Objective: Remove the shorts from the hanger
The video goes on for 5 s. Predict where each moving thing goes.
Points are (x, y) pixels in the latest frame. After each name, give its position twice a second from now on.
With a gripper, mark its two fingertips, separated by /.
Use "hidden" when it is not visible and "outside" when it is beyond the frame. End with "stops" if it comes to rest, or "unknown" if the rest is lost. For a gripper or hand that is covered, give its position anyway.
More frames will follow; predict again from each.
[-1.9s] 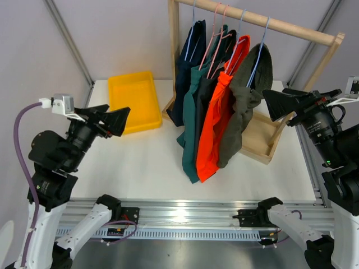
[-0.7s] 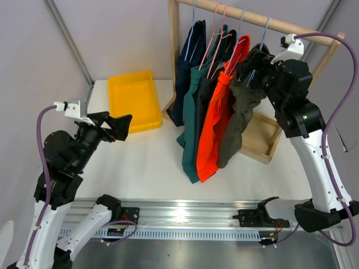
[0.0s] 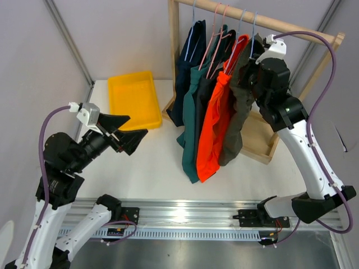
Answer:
olive green shorts: (240, 99) (241, 102) (244, 111) (245, 113) (246, 110) (245, 102) (246, 107) (239, 120) (234, 132) (228, 150) (203, 161)
blue wire hanger: (252, 55) (254, 45) (258, 60) (258, 66) (259, 66) (260, 74) (266, 76) (269, 99) (280, 83) (295, 74) (308, 73)
robot's left gripper: (131, 116)/(148, 128) (152, 87)/(169, 103) (218, 130)/(235, 152) (238, 129)/(258, 149) (253, 137)/(253, 137) (238, 165)/(238, 165) (246, 159)/(246, 160) (244, 104)/(244, 104) (234, 123)/(234, 123) (230, 150)/(230, 150) (192, 138)/(192, 138)
robot's right gripper: (241, 69)/(241, 69) (247, 58)/(247, 58) (250, 77)/(250, 77) (249, 81)/(249, 81) (249, 81)/(249, 81) (258, 72)/(258, 72) (261, 72)/(261, 72) (261, 99)/(261, 99) (277, 76)/(277, 76) (277, 80)/(277, 80) (300, 77)/(300, 77)

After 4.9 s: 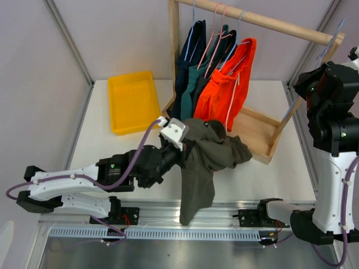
olive green shorts: (206, 160) (189, 164) (149, 145) (112, 117) (125, 93) (140, 90) (137, 102) (136, 105) stops
blue wire hanger: (311, 72) (295, 77) (292, 75) (292, 74) (294, 80) (297, 74) (301, 74) (299, 77) (295, 78) stops
blue wire hanger: (234, 52) (234, 52) (234, 52) (234, 52) (234, 52) (234, 52) (234, 52) (234, 52) (234, 52) (236, 51) (242, 48)
robot's left gripper: (195, 139)/(196, 139) (181, 139)/(182, 139) (144, 120)/(144, 120) (92, 65)/(92, 65) (109, 33)/(110, 33) (122, 38)/(122, 38) (109, 65)/(129, 63) (120, 86)/(144, 88) (123, 107)/(146, 109) (122, 108)/(145, 110) (121, 111)/(144, 114)
robot's right gripper: (303, 75)/(303, 75) (286, 83)/(286, 83) (282, 77)/(301, 92) (300, 83)/(321, 98) (280, 94)/(300, 106) (274, 99)/(294, 109) (274, 101)/(295, 111) (249, 82)/(263, 88) (225, 56)/(240, 64) (218, 50)/(229, 55) (225, 57)/(225, 57)

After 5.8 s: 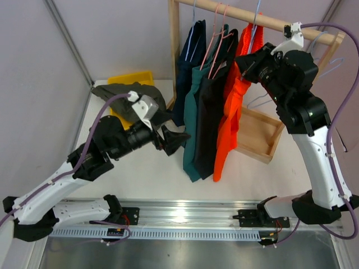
orange shorts: (236, 98) (239, 102) (241, 104) (246, 108) (230, 106) (235, 104) (230, 120) (225, 134) (195, 152) (149, 141) (125, 102)
blue wire hanger: (251, 44) (253, 56) (257, 64) (256, 71) (245, 73) (250, 76) (253, 95) (258, 78) (274, 71) (279, 68) (282, 73)
robot's left gripper: (175, 115)/(190, 134) (220, 132)/(233, 155) (231, 119)/(247, 136) (221, 135)/(221, 135) (208, 160)/(208, 160) (219, 161)/(219, 161) (231, 99)/(231, 99) (221, 128)/(221, 128) (172, 127)/(172, 127) (131, 104)/(132, 104) (107, 52)/(108, 52)
robot's right gripper: (238, 57)/(238, 57) (239, 63)/(239, 63) (242, 74)/(242, 74) (229, 84)/(229, 84) (241, 67)/(241, 67) (242, 68)/(242, 68) (242, 91)/(242, 91) (247, 72)/(247, 72) (268, 65)/(268, 65) (271, 66)/(271, 66) (273, 66)/(282, 81)

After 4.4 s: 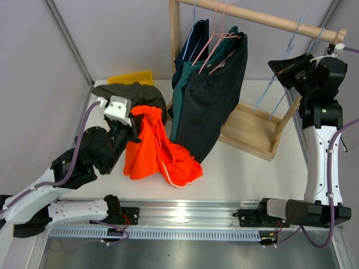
orange shorts: (158, 151) (125, 110) (126, 81) (136, 102) stops
black shorts: (211, 105) (212, 106) (212, 106) (212, 106) (212, 106) (213, 106) (218, 102) (217, 104) (217, 103) (219, 101) (226, 90)
blue wire hanger: (296, 76) (300, 77) (300, 76) (303, 76) (305, 76) (304, 76) (303, 76) (302, 76) (302, 75) (295, 72) (296, 72)
blue wire hanger: (278, 66) (282, 73) (283, 72) (283, 73) (286, 70) (284, 68) (274, 66) (265, 66) (264, 67) (263, 63) (266, 65)
pink wire hanger: (219, 49) (219, 49) (219, 49) (219, 49) (219, 49) (220, 49) (222, 47) (221, 47) (222, 46) (224, 45) (233, 39)
robot's left gripper: (141, 113)/(141, 113) (112, 68)/(113, 68) (104, 22)/(105, 22) (113, 60)/(133, 57) (100, 68)/(125, 67) (118, 101)/(140, 101) (118, 103)/(139, 104) (119, 103)/(140, 104) (118, 103)/(140, 104) (129, 105)/(150, 109) (148, 105)/(168, 116)
robot's right gripper: (271, 63)/(271, 63) (272, 64)/(281, 79) (267, 82)/(277, 95) (261, 90)/(271, 102) (229, 68)/(237, 77) (206, 49)/(218, 59) (207, 52)/(210, 55) (210, 51)/(221, 58) (212, 57)/(212, 57) (215, 56)/(215, 56) (227, 47)/(227, 47)

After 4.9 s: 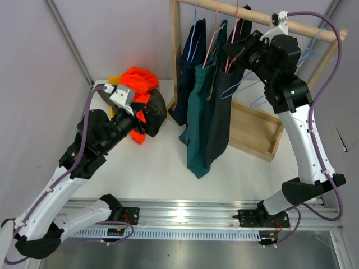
black shorts: (226, 90) (224, 92) (217, 99) (221, 104) (227, 105) (232, 99) (237, 95) (234, 102) (223, 100) (216, 125) (210, 139)
blue wire hanger: (266, 64) (266, 66) (270, 66) (274, 67) (278, 67) (270, 66) (267, 67) (268, 67) (269, 66) (270, 66) (264, 64)
pink wire hanger: (234, 38) (227, 51) (218, 59) (226, 62) (231, 63) (240, 54) (242, 50) (238, 65) (234, 73) (232, 70) (240, 60)
robot's left gripper: (146, 104)/(166, 115) (198, 127)/(214, 146) (204, 121)/(222, 141) (219, 131)/(219, 132) (211, 134)/(212, 135) (211, 141)/(211, 141) (206, 154)/(206, 154) (213, 141)/(213, 141) (212, 96)/(212, 96) (200, 123)/(200, 123) (189, 149)/(189, 149)
robot's right gripper: (227, 46)/(227, 46) (222, 63)/(222, 63) (207, 79)/(207, 79) (213, 78)/(213, 78) (210, 82)/(210, 82) (225, 67)/(225, 67) (230, 42)/(230, 42) (232, 67)/(232, 67) (218, 77)/(218, 77) (208, 75)/(208, 75) (245, 55)/(245, 55)

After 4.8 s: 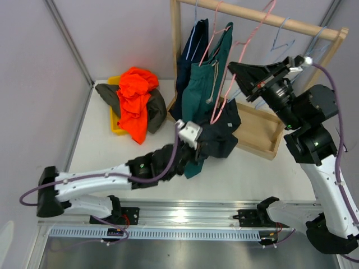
black shorts: (216, 133) (196, 153) (142, 147) (121, 104) (133, 91) (142, 102) (144, 106) stops
teal shorts: (203, 101) (203, 99) (205, 102) (205, 103) (205, 103) (205, 103) (205, 103) (205, 103) (205, 103) (207, 103) (209, 110)
blue wire hanger: (296, 71) (295, 69) (297, 66) (301, 65) (305, 64) (306, 64) (304, 64) (297, 63) (302, 61) stops
blue wire hanger: (265, 64) (263, 62) (269, 59) (272, 60) (279, 62) (277, 62) (274, 61) (274, 61) (271, 59) stops
pink wire hanger: (237, 64) (247, 51) (253, 52) (258, 57) (260, 58) (257, 50) (262, 49) (266, 54) (259, 53) (249, 50) (250, 52)
pink wire hanger: (215, 41) (215, 40) (217, 40) (218, 39) (218, 39) (218, 39) (218, 39) (218, 39) (218, 39) (219, 39) (221, 36)
robot's left gripper: (203, 139)/(203, 139) (162, 148)/(162, 148) (117, 103)/(117, 103) (87, 41)/(87, 41) (110, 33)/(110, 33) (107, 58)/(129, 55) (96, 80)/(121, 80) (106, 90)/(129, 90) (106, 93)/(129, 93) (108, 99)/(131, 100) (109, 99)/(131, 101)
robot's right gripper: (230, 63)/(230, 63) (251, 50)/(251, 50) (241, 50)/(241, 50) (254, 55)/(246, 72) (246, 78)/(242, 94) (249, 69)/(245, 82) (222, 53)/(225, 69) (248, 59)/(254, 72) (204, 41)/(210, 54) (194, 47)/(200, 54) (203, 51)/(203, 51)

